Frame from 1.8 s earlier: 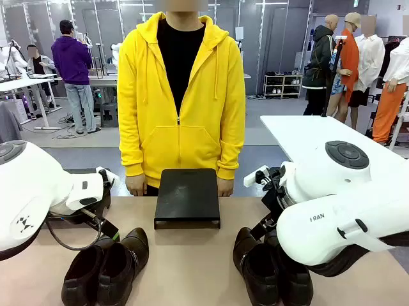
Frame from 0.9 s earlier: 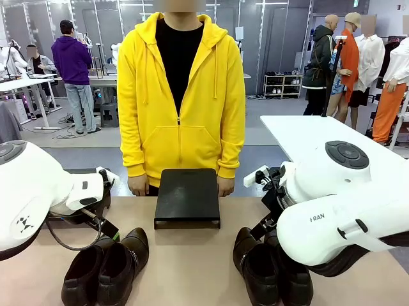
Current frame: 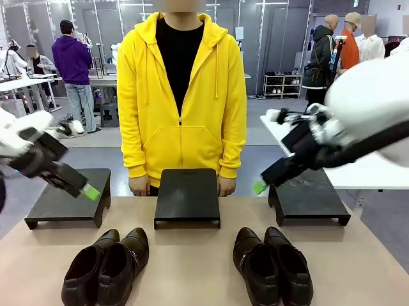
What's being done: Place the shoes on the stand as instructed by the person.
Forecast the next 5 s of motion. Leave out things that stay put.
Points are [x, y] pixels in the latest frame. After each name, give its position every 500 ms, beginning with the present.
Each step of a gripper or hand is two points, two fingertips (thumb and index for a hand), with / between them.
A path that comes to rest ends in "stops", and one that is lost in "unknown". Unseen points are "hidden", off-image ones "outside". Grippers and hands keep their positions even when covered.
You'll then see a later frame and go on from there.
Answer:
hand on the left: [149, 193]/[144, 197] [150, 194]/[146, 197] [152, 193]/[148, 197] [155, 193]/[151, 197] [142, 164]/[135, 168] [93, 82]/[88, 78] [91, 125]/[84, 131] [89, 158]/[81, 171] [93, 153]/[84, 165] [100, 149]/[90, 159] [103, 146]/[93, 156]
hand on the right: [219, 193]/[222, 196] [219, 193]/[223, 196] [221, 193]/[224, 196] [223, 193]/[227, 196] [229, 193]/[233, 196] [228, 194]/[231, 198] [222, 192]/[225, 196] [217, 192]/[220, 195] [219, 193]/[223, 197] [230, 193]/[234, 197] [233, 193]/[237, 197]
robot's left gripper: [96, 198]/[81, 195] [13, 168]/[17, 183] outside outside outside outside outside outside outside outside [59, 183]/[25, 193]
robot's right gripper: [273, 185]/[255, 190] [339, 185]/[341, 173] outside outside stops

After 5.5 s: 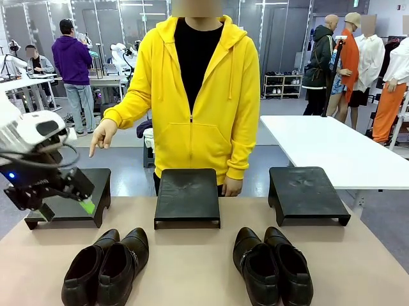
pair of black leather shoes: [105, 268] [105, 268] [105, 268] [105, 268] [105, 268] [105, 268] [102, 262] [89, 239] [75, 221] [75, 224] [64, 206]
robot's left gripper: [92, 213]/[54, 219] [109, 237]/[70, 244] [115, 254]/[77, 258] [123, 263]/[88, 265] [121, 275]/[93, 276] [112, 277]/[96, 277] [105, 274]/[102, 274] [90, 238]/[87, 238] [75, 225]/[72, 225] [76, 228]/[73, 228] [63, 214]/[60, 214]

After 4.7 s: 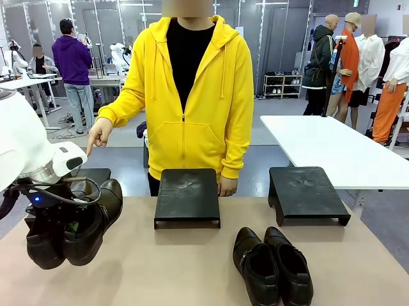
pair of black leather shoes: [74, 224] [58, 194] [62, 179] [61, 177] [67, 177] [68, 181] [68, 187] stops
hand on the left: [97, 145]/[87, 157] [98, 142]/[88, 152] [96, 137]/[86, 147] [91, 131]/[81, 140] [91, 135]/[80, 145] [91, 138]/[81, 149] [91, 140]/[81, 151] [100, 141]/[92, 151] [126, 154]/[122, 161] [155, 177]/[151, 180] [167, 185]/[163, 189]
hand on the right: [219, 193]/[222, 196] [219, 193]/[224, 197] [220, 194]/[224, 198] [219, 194]/[223, 198] [219, 194]/[222, 198] [218, 194]/[222, 197] [218, 193]/[221, 197] [219, 193]/[223, 197] [225, 193]/[228, 196] [233, 192]/[236, 196] [243, 191]/[245, 195]
robot's left gripper: [75, 229]/[72, 229] [57, 199]/[54, 199] [60, 184]/[57, 184] [59, 182]/[57, 182] [65, 182]/[63, 182] [67, 186]/[63, 185] [72, 181]/[56, 180] [75, 178]/[49, 176] stops

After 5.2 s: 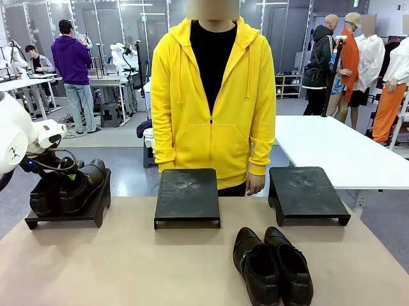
hand on the left: [171, 189]/[167, 193] [165, 187]/[161, 192] [160, 191]/[157, 196] [155, 184]/[154, 189] [146, 163]/[152, 170] [145, 151]/[155, 161] [154, 153]/[165, 163] [163, 155]/[173, 166] [163, 154]/[173, 165] [170, 152]/[178, 164] [171, 150]/[178, 162]
hand on the right: [247, 190]/[249, 195] [238, 191]/[241, 195] [231, 190]/[234, 195] [225, 190]/[228, 195] [221, 191]/[223, 195] [218, 191]/[221, 195] [219, 190]/[222, 194] [219, 189]/[222, 193] [219, 190]/[222, 194] [228, 190]/[230, 195] [235, 190]/[237, 196]
robot's left gripper: [73, 177]/[45, 175] [40, 169]/[14, 173] outside outside outside stops
robot's right gripper: outside outside outside outside outside outside outside outside outside outside [366, 184]/[342, 173]

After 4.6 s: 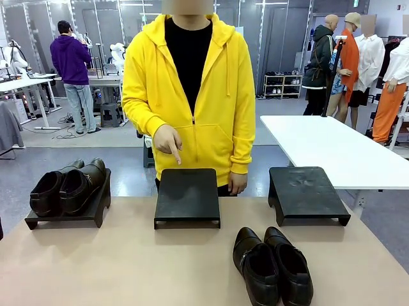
pair of black leather shoes: [273, 267] [273, 267] [273, 267] [273, 267] [273, 267] [273, 267] [273, 267] [273, 268] [273, 268] [268, 255] [254, 224]
hand on the left: [172, 152]/[180, 164] [171, 150]/[177, 162] [171, 148]/[176, 161] [171, 147]/[176, 160] [175, 146]/[179, 158] [174, 145]/[178, 158] [170, 145]/[175, 157] [166, 145]/[171, 157] [164, 145]/[169, 158] stops
hand on the right: [230, 190]/[233, 195] [236, 191]/[238, 196] [239, 190]/[241, 195] [242, 189]/[244, 194] [245, 189]/[247, 194] [243, 189]/[244, 194] [238, 190]/[240, 195] [233, 190]/[235, 195] stops
robot's right gripper: outside [352, 188]/[325, 179] [322, 218]/[287, 219] [303, 241]/[267, 242] [296, 258]/[262, 260] [289, 274]/[261, 276] [283, 276]/[266, 277] [275, 275]/[275, 275] [275, 275]/[275, 275] [274, 272]/[274, 272] [264, 228]/[264, 228]

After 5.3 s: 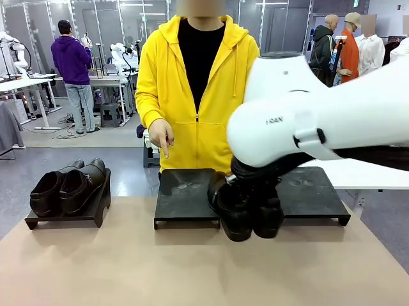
pair of black leather shoes: [246, 205] [218, 193] [194, 182] [189, 180] [188, 182] [188, 185] stops
hand on the left: [162, 145]/[167, 158] [159, 144]/[165, 157] [157, 143]/[163, 156] [157, 143]/[163, 156] [158, 144]/[164, 156] [159, 145]/[165, 157] [158, 151]/[163, 162] [157, 165]/[158, 173] [155, 179]/[153, 184] [157, 183]/[155, 187] [160, 184]/[158, 189]
robot's right gripper: [245, 204]/[245, 204] [208, 187]/[208, 187] [194, 185]/[194, 185] [189, 181]/[189, 181] [187, 183]/[187, 183] [188, 187]/[188, 187] [193, 183]/[179, 182] [199, 181]/[175, 180] stops

